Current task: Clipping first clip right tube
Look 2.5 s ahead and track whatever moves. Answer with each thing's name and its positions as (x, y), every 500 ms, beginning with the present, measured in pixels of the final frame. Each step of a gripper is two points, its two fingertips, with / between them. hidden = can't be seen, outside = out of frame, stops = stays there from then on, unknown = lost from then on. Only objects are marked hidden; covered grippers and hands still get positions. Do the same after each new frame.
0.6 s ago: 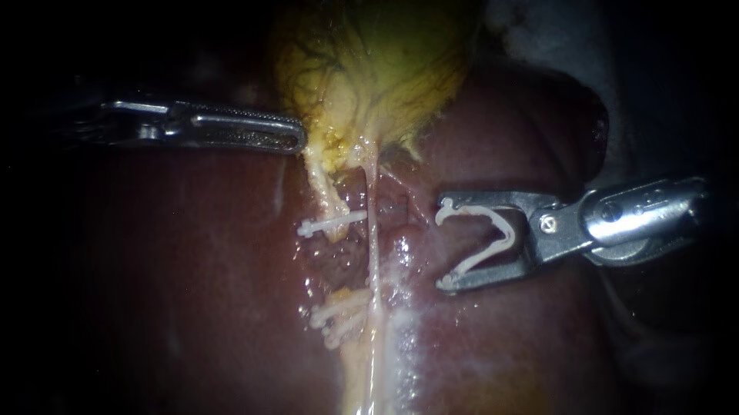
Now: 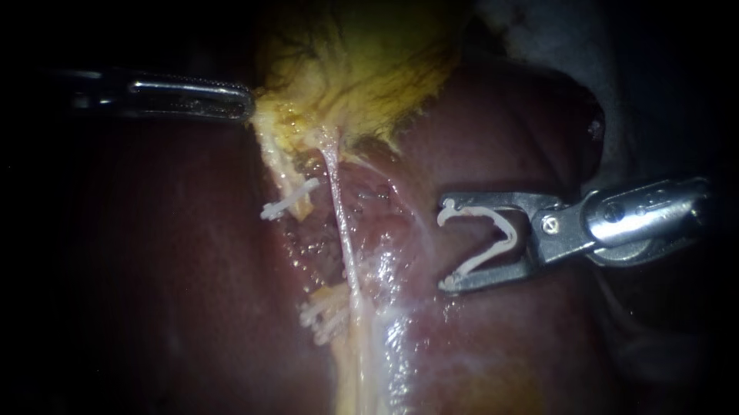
white surgical clip: (478, 242) (455, 252) (413, 265) (370, 277) (351, 297) (346, 314)
right gripper: (440, 201)/(441, 288) (416, 213)/(419, 297) (376, 237)/(380, 309) (337, 260)/(340, 321) (314, 285)/(329, 340) (306, 314)/(323, 352)

